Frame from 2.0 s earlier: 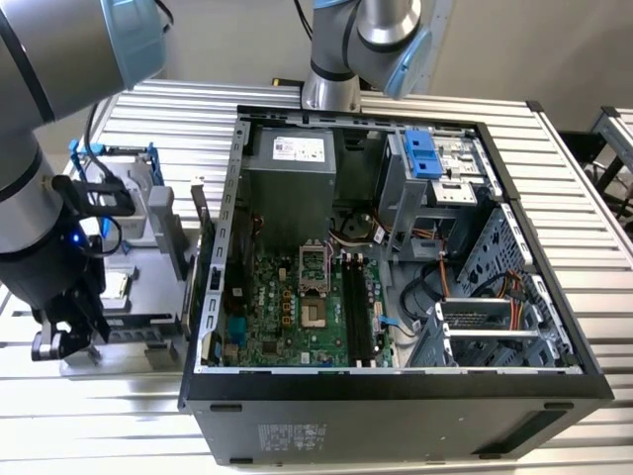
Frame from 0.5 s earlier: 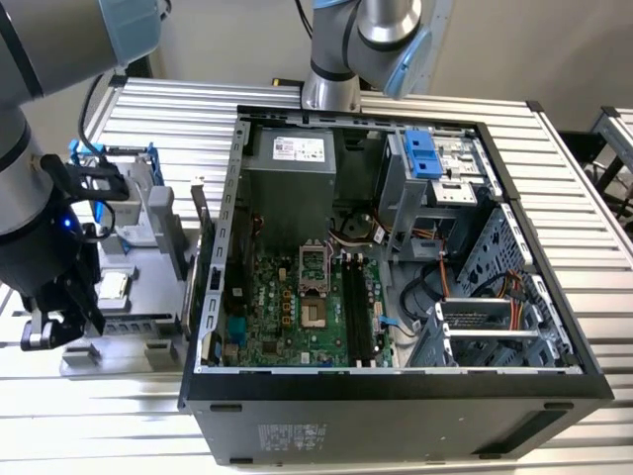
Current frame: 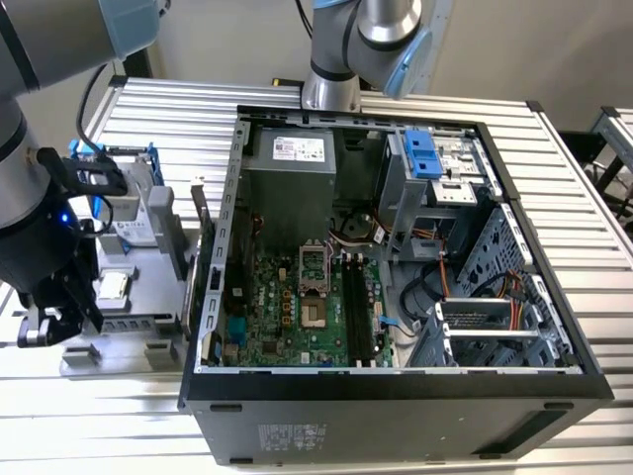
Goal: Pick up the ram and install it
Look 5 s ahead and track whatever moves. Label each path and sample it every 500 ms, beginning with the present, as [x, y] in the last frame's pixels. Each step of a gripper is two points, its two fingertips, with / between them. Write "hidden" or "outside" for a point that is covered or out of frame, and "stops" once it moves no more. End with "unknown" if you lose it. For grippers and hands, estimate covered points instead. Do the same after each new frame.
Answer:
RAM stick: [102, 326] [101, 325] [101, 324] [100, 323] [100, 322] [98, 319] [96, 317] [94, 314] [93, 311] [91, 308] [89, 305]
gripper: [17, 410]/[17, 410] [16, 409]/[16, 409] [16, 408]/[16, 408] [15, 408]/[15, 408] [15, 407]/[15, 407] [13, 406]/[13, 406] [10, 404]/[10, 404] [7, 402]/[7, 402] [5, 401]/[5, 401] [2, 399]/[2, 399] outside

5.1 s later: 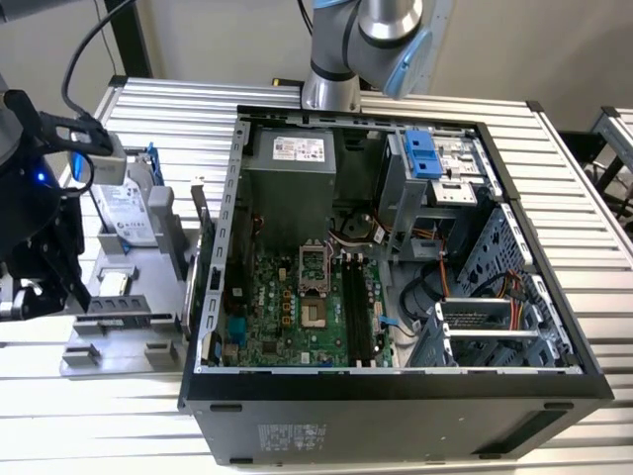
RAM stick: [89, 305] [88, 301] [87, 298] [86, 295] [85, 291] [82, 287] [79, 283] [76, 279] [73, 274] [69, 269] [65, 263]

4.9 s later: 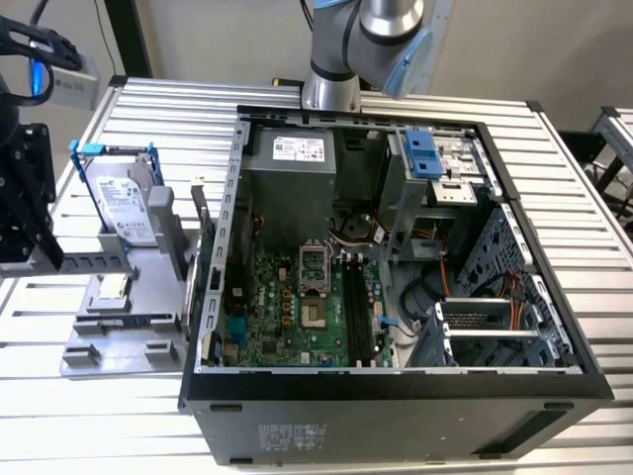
RAM stick: [66, 264] [62, 257] [58, 249] [54, 242] [50, 236] [49, 234] [51, 234] [56, 234] [65, 234] [76, 235] [86, 235]

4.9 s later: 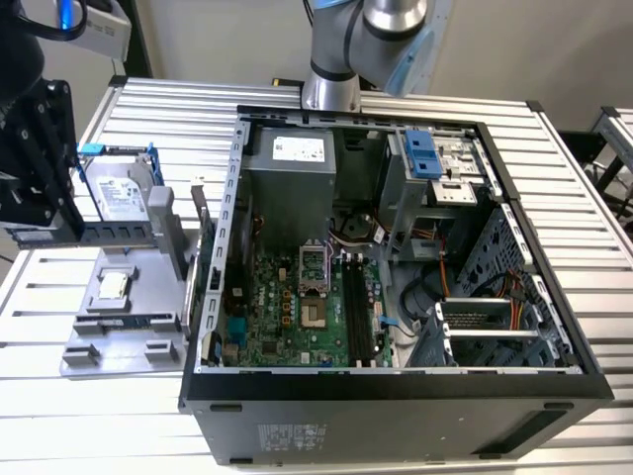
RAM stick: [84, 235] [94, 235] [104, 235] [115, 235] [125, 235] [136, 235] [146, 235] [156, 235] [168, 236] [181, 236] [193, 236]
gripper: outside [9, 320]/[9, 320] [25, 313]/[25, 313] [42, 307]/[42, 307] [58, 301]/[58, 301] [74, 295]/[74, 295] [86, 291]/[86, 291] [100, 285]/[100, 285] [116, 279]/[116, 279] [132, 274]/[132, 274] [147, 268]/[147, 268]

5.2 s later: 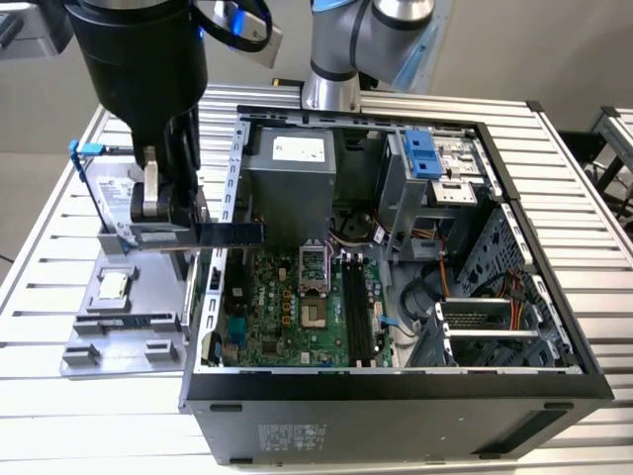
RAM stick: [198, 236] [211, 236] [224, 236] [238, 236] [250, 236] [261, 237] [272, 237] [282, 237] [293, 237] [304, 237] [314, 237]
gripper: [154, 266]/[154, 266] [169, 260]/[169, 260] [184, 254]/[184, 254] [199, 249]/[199, 249] [211, 244]/[211, 244] [223, 240]/[223, 240] [234, 236]/[234, 236] [244, 232]/[244, 232] [254, 228]/[254, 228] [264, 224]/[264, 224] [274, 221]/[274, 221]

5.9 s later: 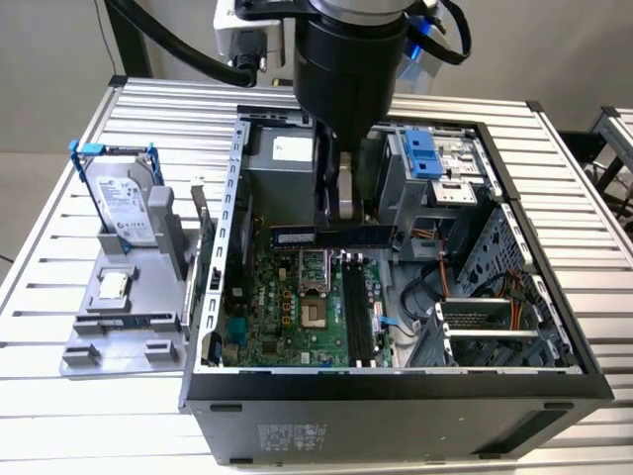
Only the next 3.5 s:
RAM stick: [333, 237] [344, 237] [354, 237] [364, 237] [374, 237] [386, 237] [396, 237] [405, 237]
gripper: [291, 214]/[291, 214] [301, 211]/[301, 211] [310, 207]/[310, 207] [319, 204]/[319, 204] [327, 201]/[327, 201] [336, 198]/[336, 198] [346, 194]/[346, 194] [353, 192]/[353, 192]

